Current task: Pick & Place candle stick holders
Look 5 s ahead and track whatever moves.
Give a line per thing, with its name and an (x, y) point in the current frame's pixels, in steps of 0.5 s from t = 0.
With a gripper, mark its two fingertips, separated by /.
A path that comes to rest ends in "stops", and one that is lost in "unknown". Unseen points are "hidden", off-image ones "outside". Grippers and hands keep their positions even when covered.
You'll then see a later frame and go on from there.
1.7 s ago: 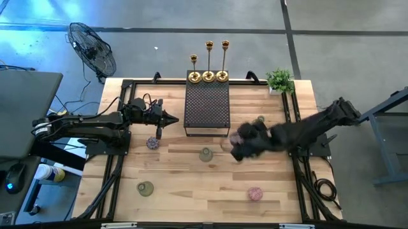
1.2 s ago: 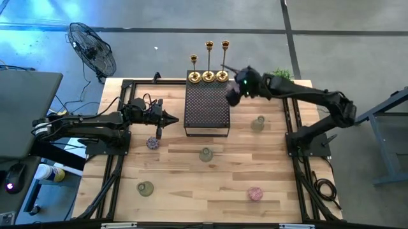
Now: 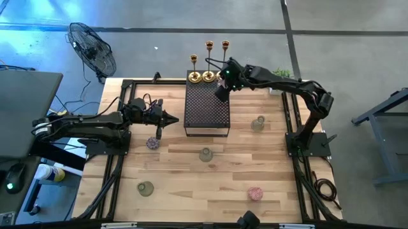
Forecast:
robot's left gripper: (179, 120)/(179, 120) (179, 120)/(179, 120) (179, 120)/(179, 121) (179, 120)/(179, 121) (179, 120)/(179, 121) (179, 120)/(179, 121) (179, 121)/(179, 121) (177, 124)/(177, 124) (162, 137)/(162, 137) (150, 136)/(155, 145) (152, 139)/(158, 150)
robot's right gripper: (220, 89)/(227, 82) (219, 91)/(226, 83) (218, 90)/(226, 82) (218, 91)/(225, 82) (219, 91)/(226, 82) (218, 92)/(228, 81) (224, 96)/(232, 84) (233, 121)/(234, 120) (237, 129)/(237, 128) stops

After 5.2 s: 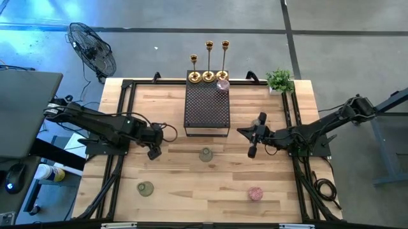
purple glass candle holder: hidden hidden hidden hidden hidden hidden (172, 123) (183, 112) (200, 94) (208, 88) (209, 88)
robot's left gripper: (152, 139)/(159, 150) (151, 139)/(157, 150) (150, 139)/(155, 150) (152, 137)/(158, 149) (154, 139)/(158, 151) (153, 142)/(157, 152) (162, 131)/(165, 143) (189, 100)/(194, 110) (201, 89)/(206, 98) (204, 87)/(209, 97) (204, 87)/(210, 98)

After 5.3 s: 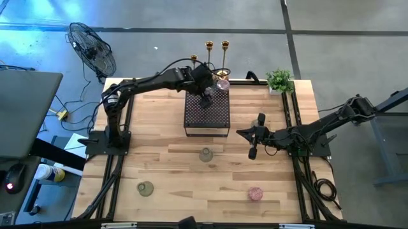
robot's left gripper: (204, 87)/(209, 98) (198, 94)/(200, 102) (200, 96)/(200, 96) (201, 100)/(201, 100) (206, 94)/(206, 94) (206, 101)/(206, 101) (188, 118)/(188, 118) (176, 121)/(176, 121) stops
robot's right gripper: (236, 131)/(236, 131) (236, 131)/(236, 131) (236, 132)/(236, 132) (236, 132)/(236, 132) (236, 132)/(236, 132) (236, 132)/(236, 132) (234, 135)/(234, 135) (241, 163)/(241, 163) (255, 198)/(260, 190) (254, 200)/(262, 187) (251, 201)/(259, 187)

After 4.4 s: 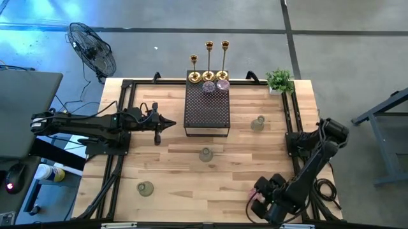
pink glass candle holder: (255, 193) (255, 195) (255, 197) hidden hidden hidden hidden hidden hidden (188, 164) (188, 164)
robot's left gripper: (176, 123)/(176, 123) (176, 123)/(176, 123) (176, 123)/(176, 123) (176, 123)/(176, 123) (174, 123)/(174, 123) (174, 122)/(174, 122) (173, 122)/(173, 122) (173, 122)/(173, 122) (172, 124)/(172, 124) (172, 126)/(172, 126) (172, 140)/(172, 140)
robot's right gripper: (254, 200)/(263, 187) (250, 201)/(258, 187) (251, 200)/(258, 186) (252, 202)/(257, 190) (222, 190)/(224, 177) (195, 183)/(193, 170) (193, 172)/(189, 160) (192, 170)/(189, 158) (189, 171)/(185, 157) (207, 174)/(205, 165) (221, 166)/(221, 165)

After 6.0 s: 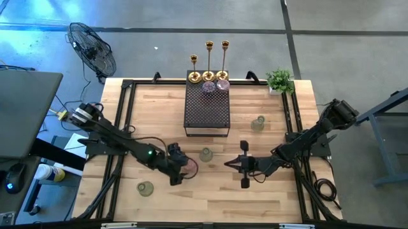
pink glass candle holder: (188, 164) (188, 164) (188, 164) (189, 163) (190, 150) (191, 117) (192, 91) (194, 89) stops
robot's left gripper: (186, 157)/(188, 173) (188, 154)/(190, 170) (189, 155)/(191, 171) (191, 159)/(192, 171) (191, 144)/(192, 158) (190, 97)/(195, 109) (190, 87)/(197, 96) (192, 84)/(198, 93) (192, 83)/(199, 92) (193, 85)/(200, 95) (193, 85)/(199, 96)

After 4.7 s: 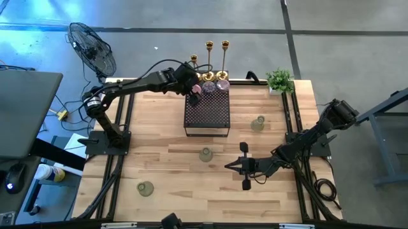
green glass candlestick holder: (206, 155) (206, 155) (206, 155) (206, 155) (206, 155) (206, 155) (206, 155) (206, 155) (210, 153) (216, 135) (221, 105)
robot's left gripper: (193, 85)/(200, 95) (193, 85)/(199, 96) (192, 83)/(198, 93) (190, 86)/(194, 96) (178, 119)/(178, 120) (172, 123)/(172, 124) stops
robot's right gripper: (225, 167)/(225, 167) (225, 167)/(225, 167) (225, 167)/(225, 167) (225, 167)/(225, 167) (225, 169)/(225, 169) (220, 165)/(221, 161) (206, 161)/(211, 150) (200, 158)/(204, 148) (199, 159)/(201, 154) (216, 117)/(219, 113) (218, 95)/(222, 91)

